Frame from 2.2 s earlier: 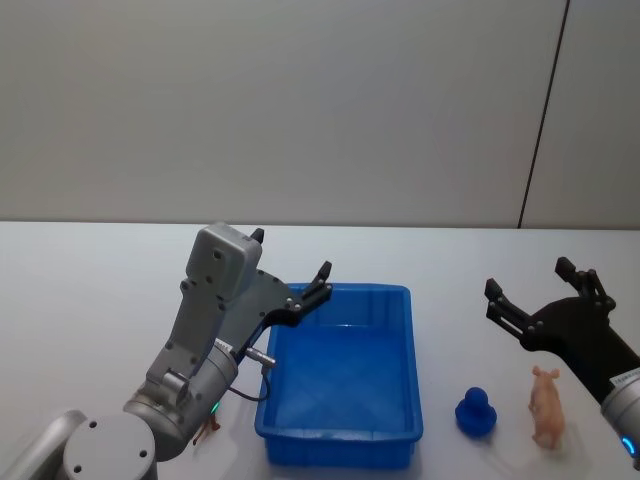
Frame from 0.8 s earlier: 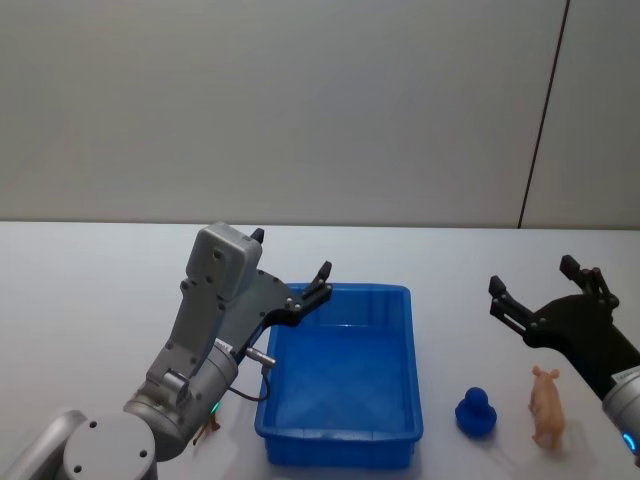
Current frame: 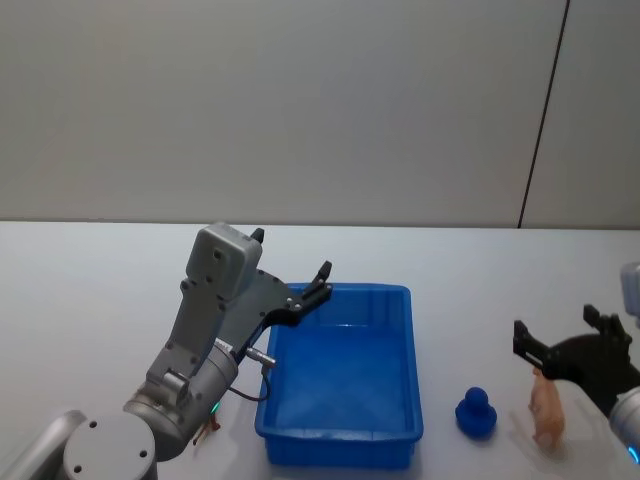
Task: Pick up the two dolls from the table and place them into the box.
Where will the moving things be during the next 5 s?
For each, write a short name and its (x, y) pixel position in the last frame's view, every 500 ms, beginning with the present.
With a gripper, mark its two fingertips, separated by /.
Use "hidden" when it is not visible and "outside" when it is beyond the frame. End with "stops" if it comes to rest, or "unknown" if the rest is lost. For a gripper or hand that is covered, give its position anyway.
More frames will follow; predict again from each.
pink toy pig: (546, 407) (546, 407) (546, 407) (546, 407) (554, 390) (544, 354) (506, 328) (441, 322) (370, 352) (315, 390) (315, 390)
right gripper: (518, 322)/(588, 307) (534, 368)/(604, 355) (528, 399)/(597, 388) (526, 412)/(573, 405) (540, 397)/(575, 391) (532, 365)/(564, 358) (496, 342)/(527, 332) (435, 342)/(462, 324) (371, 352)/(407, 323) (333, 363)/(385, 324) (388, 365)/(445, 331)

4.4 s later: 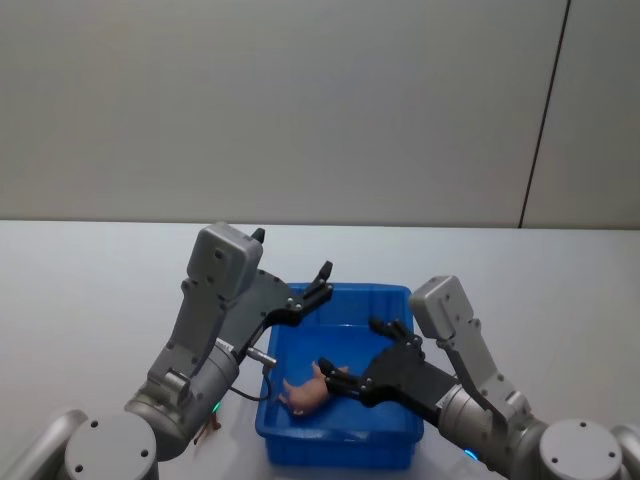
blue rubber duck: hidden hidden (476, 413) (476, 413) (476, 413) (471, 404) (463, 390) (438, 344) (395, 335) (357, 381) (355, 381)
right gripper: (322, 362)/(373, 322) (377, 365)/(433, 330) (433, 367)/(493, 338) (460, 379)/(521, 353) (459, 391)/(509, 370) (456, 386)/(490, 371) (453, 373)/(473, 363) (430, 329)/(445, 319) (389, 317)/(406, 303) (361, 340)/(397, 318) (393, 344)/(440, 321)

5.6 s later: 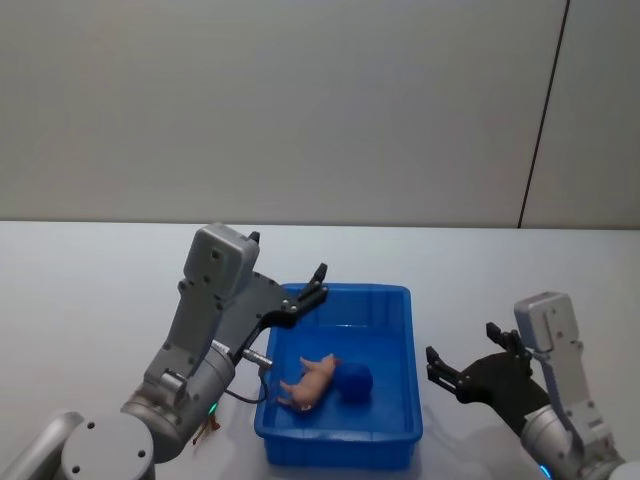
brown toy lion: (207, 386) (207, 386) (207, 386) (207, 386) (207, 386) (207, 386) (205, 384) (203, 373) (209, 329) (244, 281) (291, 306)
left gripper: (256, 233)/(324, 265) (221, 254)/(289, 276) (183, 295)/(250, 306) (163, 331)/(228, 334) (161, 353)/(224, 353) (172, 366)/(228, 365) (183, 378)/(224, 375) (191, 377)/(218, 375) (197, 332)/(225, 335) (230, 284)/(260, 289) (260, 269)/(298, 282)
right gripper: (429, 349)/(490, 325) (445, 351)/(507, 329) (450, 352)/(513, 331) stops

